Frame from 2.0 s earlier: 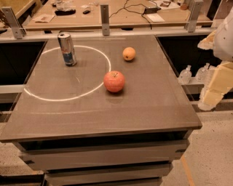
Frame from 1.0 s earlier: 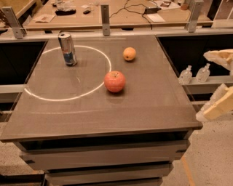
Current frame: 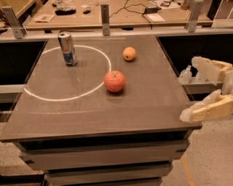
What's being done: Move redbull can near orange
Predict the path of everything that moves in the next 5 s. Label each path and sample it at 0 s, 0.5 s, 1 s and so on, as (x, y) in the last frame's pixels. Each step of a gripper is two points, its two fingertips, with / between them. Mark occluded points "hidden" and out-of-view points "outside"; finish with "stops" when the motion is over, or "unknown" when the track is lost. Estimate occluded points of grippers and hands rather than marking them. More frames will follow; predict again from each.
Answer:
robot gripper: (183, 116)/(194, 62) (176, 106)/(183, 56) (169, 97)/(173, 50) (154, 84)/(155, 42) (124, 69)/(125, 32) (105, 66)/(109, 28) (92, 64)/(96, 26) (88, 63)/(89, 25) (86, 66)/(84, 27) (83, 66)/(83, 28) (82, 66)/(86, 29)

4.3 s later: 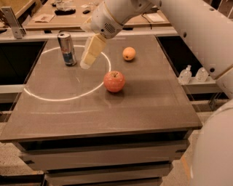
Red Bull can: (67, 49) (67, 49) (67, 49) (67, 49) (67, 49) (67, 49) (67, 49) (67, 49) (67, 49) (69, 48) (78, 47)
robot gripper: (84, 66)/(83, 27) (82, 66)/(85, 29) (79, 65)/(85, 30) (76, 65)/(85, 31) (72, 63)/(80, 32) (66, 60)/(74, 31) (64, 56)/(71, 33) (64, 52)/(68, 37) (65, 50)/(67, 40) (67, 49)/(69, 39) (77, 48)/(79, 38)

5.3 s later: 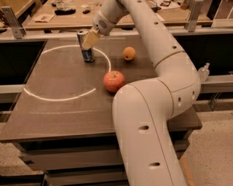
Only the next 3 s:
Red Bull can: (86, 46) (95, 45) (100, 45) (104, 44) (107, 44) (112, 42) (122, 37)
robot gripper: (85, 47)/(86, 37) (95, 46)/(95, 37) (100, 46)/(101, 37) (105, 47)/(106, 37) (109, 48)/(109, 37) (115, 47)/(115, 36) (125, 41)/(125, 31)

